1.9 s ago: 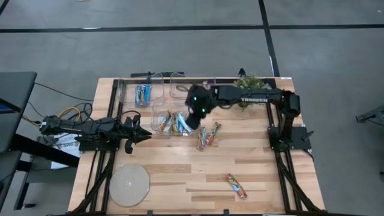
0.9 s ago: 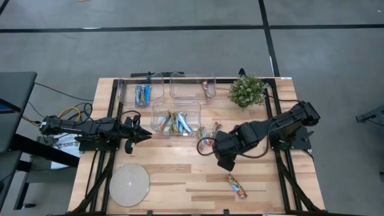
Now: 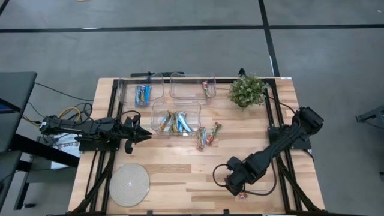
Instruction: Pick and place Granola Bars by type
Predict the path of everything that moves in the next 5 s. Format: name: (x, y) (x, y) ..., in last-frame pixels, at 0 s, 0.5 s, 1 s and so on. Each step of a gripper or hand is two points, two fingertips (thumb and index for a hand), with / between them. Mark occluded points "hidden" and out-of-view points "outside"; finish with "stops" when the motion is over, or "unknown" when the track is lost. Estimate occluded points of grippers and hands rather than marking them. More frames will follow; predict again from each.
colorful wrapped granola bar: (236, 187) (237, 187) (237, 187) (237, 187) (237, 187) hidden hidden (181, 154) (173, 127) (170, 107) (179, 83)
robot's right gripper: (237, 184)/(244, 176) (233, 191)/(239, 183) (232, 190)/(238, 183) (234, 186)/(236, 184) (233, 186)/(234, 184) (215, 186)/(216, 184) (194, 180)/(195, 178) (179, 159)/(179, 157) (166, 124)/(167, 121) (166, 107)/(167, 105) (176, 84)/(177, 83)

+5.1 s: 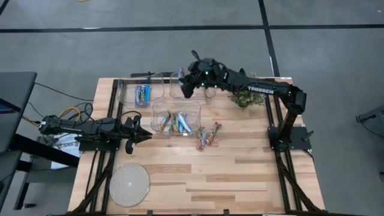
colorful wrapped granola bar: (182, 79) (188, 70) hidden hidden hidden hidden hidden (200, 91) (200, 91) hidden (200, 91)
operator's hand: outside outside (214, 215)/(210, 211) (218, 214)/(215, 207) (216, 214)/(212, 206) (214, 213)/(210, 204) (212, 213)/(208, 203) (212, 213)/(208, 203) (206, 215)/(205, 208) outside outside
robot's right gripper: (179, 80)/(180, 79) (185, 72)/(186, 71) (197, 73)/(198, 72) (201, 78)/(203, 77) (201, 82)/(202, 81) (200, 87)/(202, 86) (201, 89)/(202, 88) (199, 88)/(203, 86) (194, 83)/(197, 81) (191, 92)/(192, 87) (209, 116)/(206, 111)

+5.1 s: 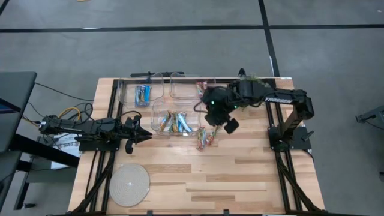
red and green granola bar: (213, 134) (213, 134) (213, 134) (213, 134) (213, 134) (213, 134) (213, 134) (213, 133) (212, 128) (209, 117) (202, 104)
robot's right gripper: (212, 120)/(208, 116) (216, 127)/(212, 123) (215, 131)/(211, 128) (215, 134)/(212, 130) (217, 137)/(211, 131) (216, 137)/(211, 131) (215, 136)/(212, 134) (214, 135)/(213, 133) (212, 131)/(211, 129) (206, 121)/(206, 118) (197, 104)/(198, 102)

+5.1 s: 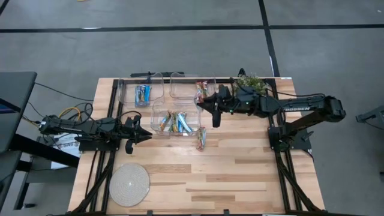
red and green granola bar: (201, 102) (197, 95) (186, 70) (183, 62) (191, 67) (192, 77) (192, 87) stops
operator's hand: outside outside outside outside (194, 215)/(200, 214) (191, 215)/(201, 212) (188, 214)/(202, 210) (190, 215)/(204, 207) (192, 215)/(206, 207) (193, 215)/(208, 211) outside
robot's right gripper: (197, 103)/(197, 101) (195, 97)/(196, 95) (183, 73)/(184, 72) (180, 65)/(182, 64) (187, 69)/(189, 68) (188, 84)/(190, 84) (188, 88)/(190, 87) (190, 86)/(192, 86) (190, 85)/(194, 86) (187, 81)/(191, 81) (185, 84)/(187, 80)

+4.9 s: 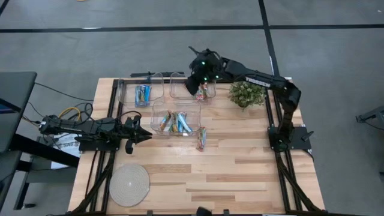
colorful wrapped granola bar: (202, 139) (202, 139) (202, 139) (202, 139) (202, 139) hidden hidden (202, 139) (202, 139) hidden (181, 149)
robot's right gripper: (185, 82)/(188, 79) (195, 102)/(192, 97) (209, 124)/(203, 122) (209, 138)/(204, 137) (205, 142)/(201, 140) (204, 140)/(197, 136) (207, 143)/(199, 140) (204, 143)/(197, 141) (203, 144)/(198, 142) (200, 147)/(199, 147) (187, 155)/(186, 154)

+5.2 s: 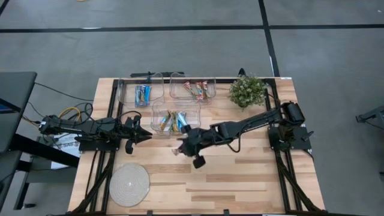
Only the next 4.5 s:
colorful wrapped granola bar: (181, 149) (169, 114) (177, 82) (185, 62) (186, 70) hidden hidden hidden hidden hidden
operator's hand: outside outside outside outside (206, 214)/(201, 210) (201, 214)/(196, 208) stops
robot's right gripper: (179, 152)/(178, 150) (166, 117)/(166, 115) (173, 73)/(174, 72) (183, 57)/(184, 56) (184, 66)/(185, 65) (182, 77)/(183, 76) (185, 83)/(185, 82) (184, 85)/(185, 84) (185, 87)/(186, 87) (185, 88)/(188, 86)

